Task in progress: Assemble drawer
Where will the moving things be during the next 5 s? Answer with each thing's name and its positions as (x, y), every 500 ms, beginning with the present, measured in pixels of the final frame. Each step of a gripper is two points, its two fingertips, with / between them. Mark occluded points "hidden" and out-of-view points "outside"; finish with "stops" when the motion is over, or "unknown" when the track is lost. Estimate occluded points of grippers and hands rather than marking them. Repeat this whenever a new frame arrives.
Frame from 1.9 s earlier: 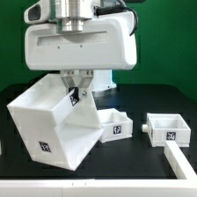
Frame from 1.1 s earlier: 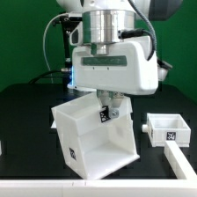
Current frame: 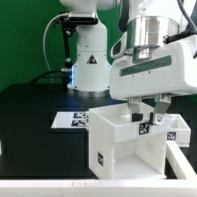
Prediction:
white drawer housing: (128, 142) (128, 142) (128, 142) (128, 142) (128, 142) (128, 142) (128, 142) (129, 142) (131, 143) (134, 144) (131, 141)
gripper: (141, 123)/(152, 123) (124, 99)/(157, 98) (118, 100)/(147, 98) (99, 101)/(134, 100) (89, 102)/(128, 103) (75, 108)/(116, 108) (72, 118)/(111, 118) (76, 116)/(113, 114) (86, 123)/(114, 122) (98, 122)/(102, 122) (102, 115)/(104, 115)

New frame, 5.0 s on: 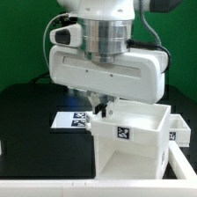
white drawer housing: (131, 141) (138, 139) (145, 142) (150, 144) (154, 144) stops
gripper: (102, 115)/(104, 115) (111, 108)/(113, 108) (127, 107)/(127, 108) (147, 109)/(147, 109) (149, 108)/(149, 109) (145, 109)/(145, 110) (141, 99)/(146, 108) (128, 74)/(143, 82) (114, 85)/(138, 89) (106, 95)/(135, 97) (97, 105)/(126, 103)

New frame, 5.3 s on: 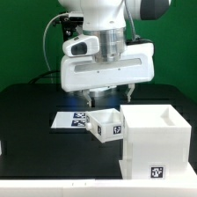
small white drawer with knob: (109, 125) (109, 125) (109, 125) (109, 125) (109, 125) (108, 124) (105, 123) (100, 123) (89, 124) (82, 124) (76, 124)
gripper: (95, 106)/(123, 102) (80, 112)/(100, 103) (84, 113)/(93, 103) (88, 110)/(88, 100) (96, 113)/(85, 104) (94, 120)/(82, 110) (88, 118)/(83, 113) (85, 115)/(84, 115) (78, 110)/(78, 110) (74, 111)/(74, 111) (70, 108)/(70, 107)

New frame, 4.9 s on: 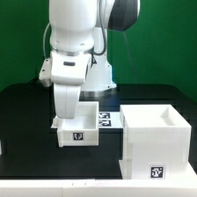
small white drawer with knob: (77, 124) (73, 126) (74, 124) (73, 127) (79, 140) (88, 152) (92, 156) (104, 156) (104, 158) (108, 160) (113, 161)
gripper: (70, 109)/(70, 108) (65, 108)/(66, 106) (61, 105)/(61, 104) (61, 114)/(62, 114) (71, 125)/(71, 125) (84, 139)/(85, 138) (84, 141)/(84, 140) (89, 141)/(89, 140) (88, 142)/(88, 141) (93, 144)/(93, 143) (98, 144)/(98, 143)

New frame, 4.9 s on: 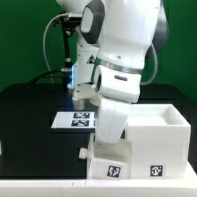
small white drawer with knob: (113, 160) (112, 164) (112, 164) (112, 164) (112, 164) (112, 164) (112, 164) (115, 164) (130, 163) (148, 164) (148, 164)
gripper: (98, 144)/(98, 143) (99, 149)/(99, 148) (101, 150)/(101, 149) (96, 148)/(97, 137) (62, 145)/(64, 129) (40, 151)/(42, 135) (77, 159)/(78, 140) (74, 161)/(76, 141) (86, 165)/(88, 145) (112, 163)/(114, 143) (103, 160)/(107, 140)

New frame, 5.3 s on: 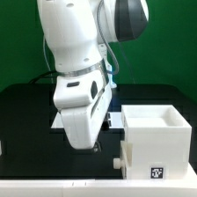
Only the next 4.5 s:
gripper: (98, 150)/(104, 132) (92, 142)/(102, 127) (107, 114)/(121, 104) (107, 114)/(124, 104) (143, 105)/(158, 97) (147, 105)/(161, 97) (158, 110)/(165, 102) (166, 122)/(171, 114) (168, 122)/(170, 118) (167, 118)/(167, 118)

